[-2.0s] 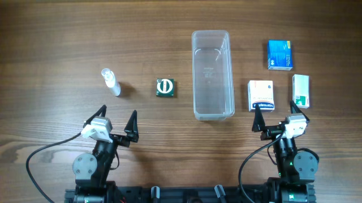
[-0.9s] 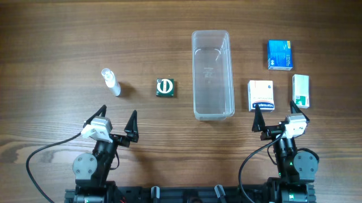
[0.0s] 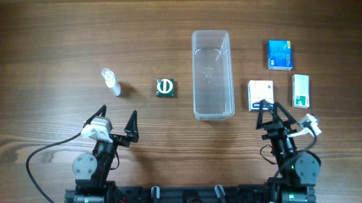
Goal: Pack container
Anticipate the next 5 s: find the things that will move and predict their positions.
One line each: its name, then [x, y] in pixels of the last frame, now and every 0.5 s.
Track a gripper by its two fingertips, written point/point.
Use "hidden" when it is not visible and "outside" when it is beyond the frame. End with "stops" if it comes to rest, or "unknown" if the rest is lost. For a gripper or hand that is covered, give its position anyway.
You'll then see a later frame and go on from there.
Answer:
white Hansaplast box: [261, 96] [261, 96] [261, 96] [261, 96] [261, 96] [261, 96] [263, 94] [265, 93] [246, 68] [224, 52] [215, 56]
robot's right gripper: [265, 101]/[276, 102] [265, 88]/[293, 84] [254, 79]/[280, 85] [252, 90]/[278, 94] [251, 93]/[277, 96] [248, 96]/[273, 98] [252, 97]/[273, 99] [254, 98]/[271, 101] [243, 54]/[262, 57] [210, 48]/[231, 49] [206, 58]/[225, 58]

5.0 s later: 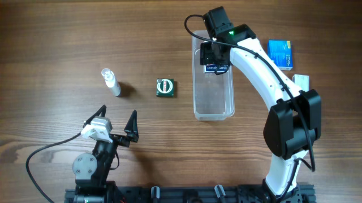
white Hansaplast box: [215, 56] [213, 58] [210, 62] stops
robot's right gripper: [206, 58]/[225, 58] [202, 59]/[222, 59] [201, 57]/[222, 57] [223, 30]/[255, 29] [270, 45]/[298, 44] [267, 59]/[292, 58] [266, 58]/[291, 56] [267, 58]/[292, 54] [269, 55]/[294, 49] [266, 53]/[291, 47] [263, 59]/[286, 54]

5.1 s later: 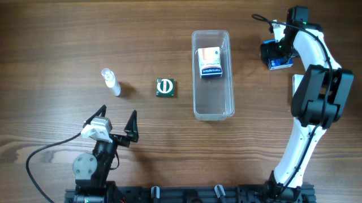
blue box: [278, 54] [276, 54] [276, 50] [249, 47] [221, 47] [214, 54] [210, 58] [210, 63] stops
robot's right gripper: [263, 58]/[286, 54] [264, 59]/[285, 57] [265, 58]/[283, 58] [230, 45]/[251, 44] [209, 47]/[231, 47] [202, 59]/[222, 58] [199, 59]/[220, 57] [199, 57]/[220, 55] [219, 64]/[220, 64] [220, 79]/[220, 79] [215, 83]/[215, 83]

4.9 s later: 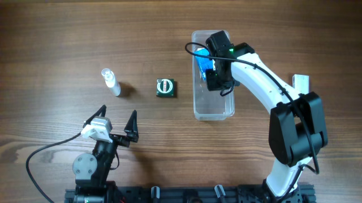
blue box: [209, 63] [208, 61] [207, 59] stops
robot's right gripper: [217, 86]/[217, 86] [212, 79]/[213, 79] [208, 77]/[208, 77] [207, 73]/[207, 73] [228, 51]/[253, 52] [308, 61]/[341, 68] [288, 79]/[315, 82] [285, 83]/[311, 86] [284, 85]/[310, 88] [283, 88]/[308, 91] [287, 87]/[304, 89]

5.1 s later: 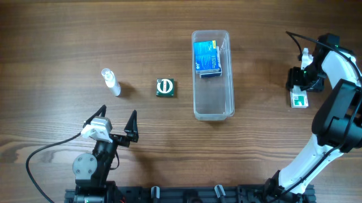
narrow white and green box: [298, 91] [293, 92] [288, 91] [288, 91] [288, 90] [279, 83] [259, 62] [232, 39] [217, 43] [211, 52] [205, 53]
robot's right gripper: [287, 87]/[304, 89] [279, 82]/[295, 85] [283, 76]/[305, 76] [275, 94]/[297, 88] [278, 92]/[295, 86] [273, 86]/[284, 85] [258, 59]/[268, 58] [215, 34]/[227, 34] [209, 40]/[221, 40] [206, 49]/[219, 49] [198, 48]/[214, 48]

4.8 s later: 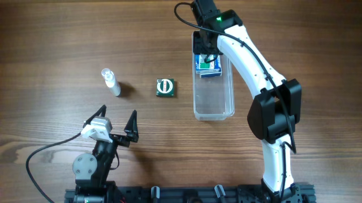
robot's left gripper: [106, 107]/[134, 111] [106, 107]/[134, 111] [106, 107]/[134, 111] [106, 107]/[134, 111] [106, 107]/[134, 111] [106, 107]/[134, 111] [106, 107]/[134, 111] [106, 106]/[134, 111] [110, 101]/[139, 113] [102, 93]/[133, 95] [135, 92]/[164, 92]
robot's right gripper: [200, 48]/[212, 48] [199, 47]/[212, 47] [204, 48]/[206, 48] [204, 50]/[206, 50] [233, 16]/[264, 21] [323, 29]/[348, 50] [318, 36]/[341, 56] stops

